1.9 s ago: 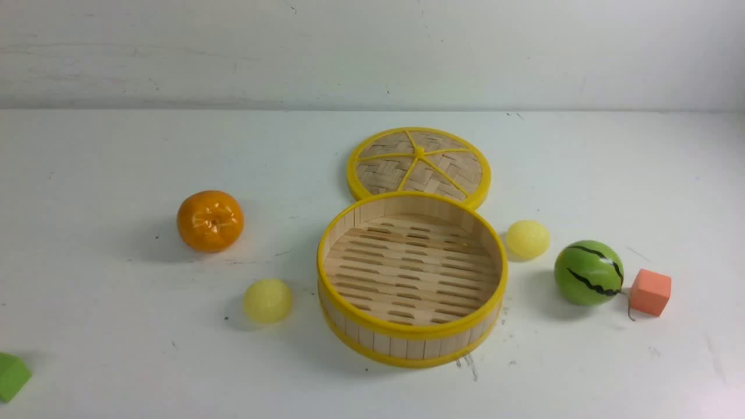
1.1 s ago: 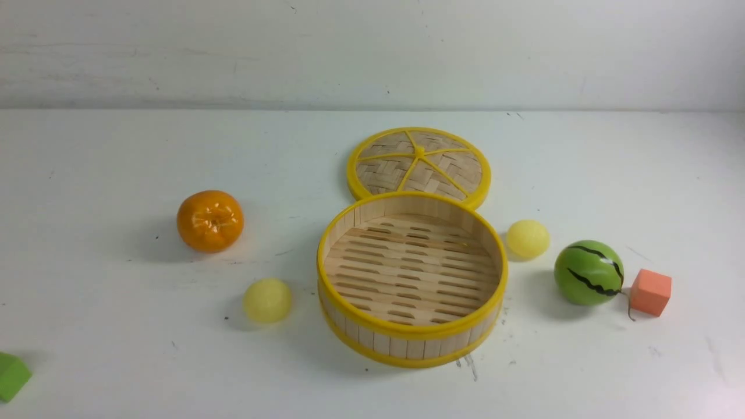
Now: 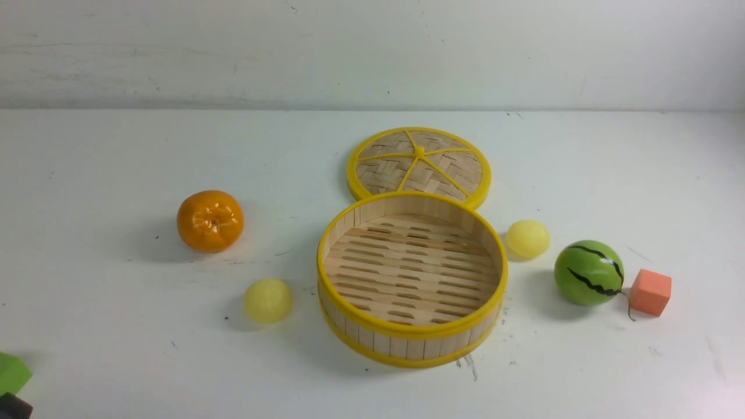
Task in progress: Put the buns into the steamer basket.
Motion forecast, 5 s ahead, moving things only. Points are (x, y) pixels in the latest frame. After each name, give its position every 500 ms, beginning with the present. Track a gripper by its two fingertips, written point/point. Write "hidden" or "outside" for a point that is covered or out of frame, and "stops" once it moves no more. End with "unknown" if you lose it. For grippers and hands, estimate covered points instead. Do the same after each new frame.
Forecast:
yellow bun: (268, 301) (268, 301) (268, 301) (268, 301) (268, 301) (268, 301) (269, 301) (284, 261) (336, 260) (361, 268) (363, 270)
robot's left gripper: outside/(12, 414) outside outside (237, 355)/(237, 355) (259, 296)/(263, 297) (257, 289)/(279, 293) (266, 287)/(284, 291) (271, 275)/(271, 275) (355, 233)/(355, 233) (360, 257)/(372, 262) (339, 179)/(340, 180)

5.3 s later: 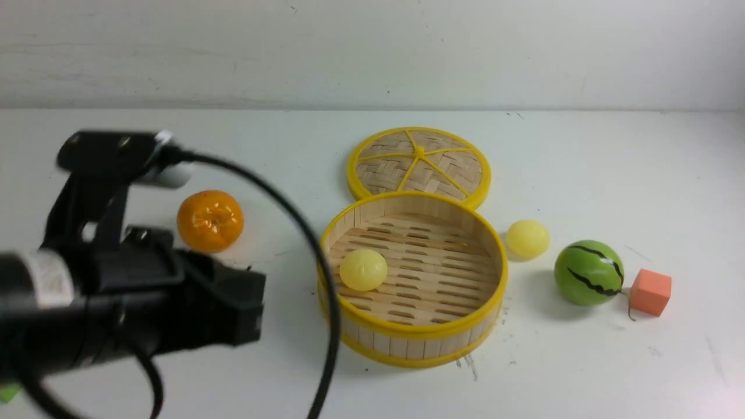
yellow bun: (527, 239) (527, 239) (527, 239) (527, 239) (527, 239) (527, 239) (527, 239) (527, 239) (531, 227) (501, 226) (446, 262)
robot's left gripper: (261, 277)/(261, 277) (176, 365)/(176, 365) (186, 414)/(186, 414) (186, 418)/(186, 418) stops
robot's right gripper: outside outside outside outside outside (577, 250)/(593, 250) (519, 225)/(538, 223) (518, 227)/(537, 226) (526, 230)/(528, 230) (509, 181)/(510, 181) (443, 244)/(452, 241)

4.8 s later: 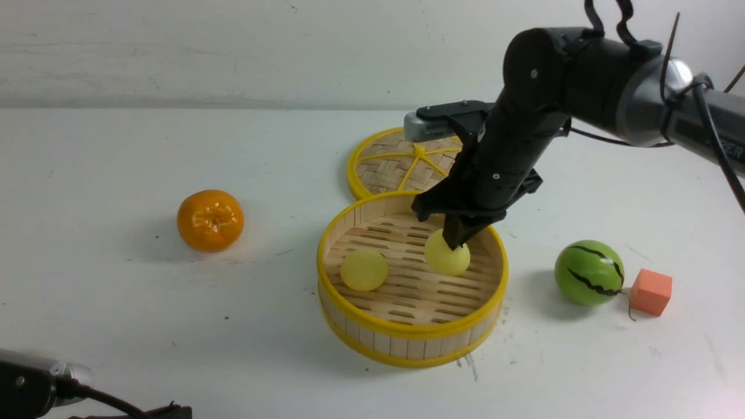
yellow bun: (447, 251) (445, 277) stops
robot's left gripper: outside outside (182, 418)/outside (182, 418)/outside (181, 418)/outside (181, 418)/outside (180, 418)/outside (125, 377)/(131, 379) (5, 413)/(6, 413) outside outside
robot's right gripper: (450, 239)/(452, 239) (434, 251)/(470, 242) (586, 225)/(593, 223) outside outside outside stops

